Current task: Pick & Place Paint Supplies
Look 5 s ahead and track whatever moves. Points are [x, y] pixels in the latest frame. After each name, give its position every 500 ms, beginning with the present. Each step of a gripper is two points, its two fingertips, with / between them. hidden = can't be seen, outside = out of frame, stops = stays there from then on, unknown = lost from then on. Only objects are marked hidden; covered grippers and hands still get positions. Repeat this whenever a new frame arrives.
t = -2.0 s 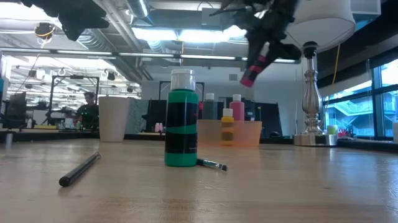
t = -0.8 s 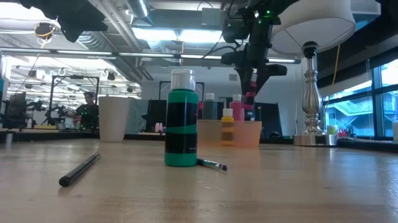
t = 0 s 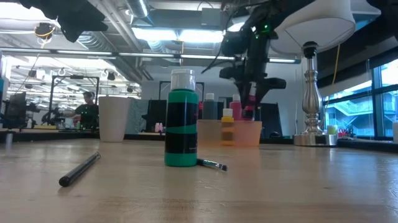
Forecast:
small magenta paint bottle: [250, 102] [250, 114] [250, 116] [250, 120] [249, 124] [247, 127] [245, 128] stops
robot's left gripper: [107, 28]/[104, 19] [107, 28]/[104, 19] [107, 28]/[104, 19] [106, 30]/[103, 21] [106, 30]/[103, 22] [106, 30]/[103, 22] [105, 33]/[102, 25] [105, 33]/[102, 25] [105, 33]/[102, 25] [93, 22]/[88, 8] outside
robot's right gripper: [243, 108]/[252, 110] [244, 121]/[252, 122] [244, 123]/[253, 124] [245, 129]/[253, 129] [241, 129]/[251, 130] [239, 129]/[250, 130] [236, 128]/[251, 130] [240, 118]/[255, 119] [238, 104]/[252, 105] [235, 78]/[248, 81] [233, 42]/[246, 55]

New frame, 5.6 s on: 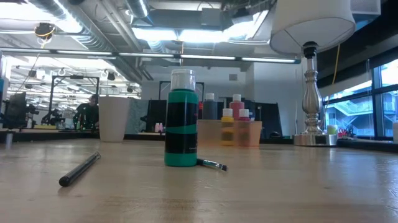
robot's left gripper: outside outside outside [105, 46]/[82, 43] [114, 78]/[93, 75] [107, 104]/[89, 102] [117, 103]/[99, 102] [106, 135]/[87, 134] [113, 137]/[95, 137] [106, 148]/[87, 148] [107, 155]/[88, 156]

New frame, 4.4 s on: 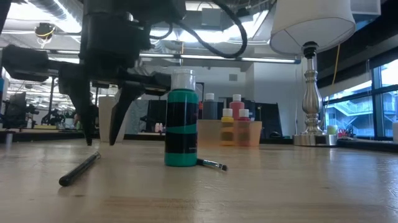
black paintbrush: [81, 169] [81, 169] [81, 169] [109, 168] [121, 167] [105, 159] [103, 140] [112, 105] [113, 66] [113, 48] [119, 43]
robot's left gripper: [108, 143]/[89, 143] [106, 155]/[87, 155] [101, 165]/[90, 166] [99, 166]/[98, 166] [97, 163]/[97, 163] [90, 147]/[90, 147] [84, 130]/[84, 130] [88, 100]/[88, 100] [82, 56]/[82, 56] [87, 48]/[87, 48] [100, 44]/[99, 44]

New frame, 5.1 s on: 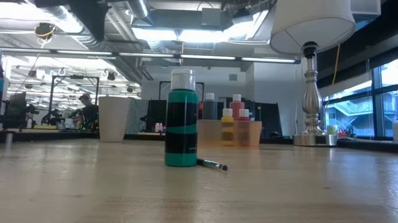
black paintbrush: [120, 42] [104, 48] [102, 63] [108, 80] [110, 90] [111, 94] hidden hidden hidden hidden hidden
robot's left gripper: [100, 42]/[100, 42] [91, 38]/[90, 38] [96, 53]/[96, 53] [102, 67]/[101, 67] [102, 77]/[102, 77] [103, 80]/[102, 80] [108, 83]/[105, 83] [117, 73]/[113, 73] [107, 43]/[103, 42] [101, 16]/[88, 7] [71, 34]/[65, 20]
robot's right gripper: outside [255, 9]/[261, 14] [248, 19]/[254, 22] [252, 27]/[257, 28] [253, 30]/[260, 32] [253, 32]/[260, 33] [251, 31]/[258, 33] [250, 31]/[257, 33] [250, 30]/[257, 33] [248, 19]/[256, 26] outside/[271, 11]

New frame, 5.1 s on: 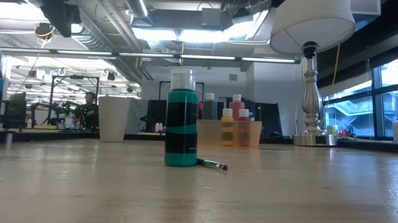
green paint bottle: [182, 120] [182, 120] [182, 120] [182, 120] [182, 120] [182, 120] [182, 120] [182, 119] [181, 119] [177, 113] [172, 58]
robot's left gripper: [67, 36]/[61, 21] [103, 9]/outside outside outside outside outside outside outside outside stops
robot's right gripper: outside/[273, 7] outside outside outside/[197, 21] [180, 39]/[189, 60] [166, 74]/[181, 89] [175, 84]/[187, 94] [177, 88]/[184, 94] [176, 87]/[185, 94] [174, 84]/[184, 92] [162, 36]/[173, 48]

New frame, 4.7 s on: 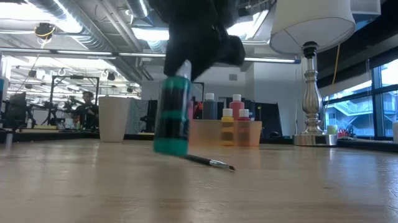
green paint bottle: [174, 109] [170, 24] [200, 42] [217, 59] [232, 72] [249, 60] [261, 54] [256, 72] [251, 90] [248, 104] [249, 112]
robot's right gripper: [170, 75]/[181, 84] [170, 2]/[179, 14] [197, 26]/[204, 30] [220, 57]/[226, 57] [227, 62]/[232, 63] [249, 25]/[254, 27] [250, 46]/[257, 48] [241, 72]/[247, 74] [241, 90]/[248, 92] [242, 108]/[249, 109] [244, 112]/[250, 113]

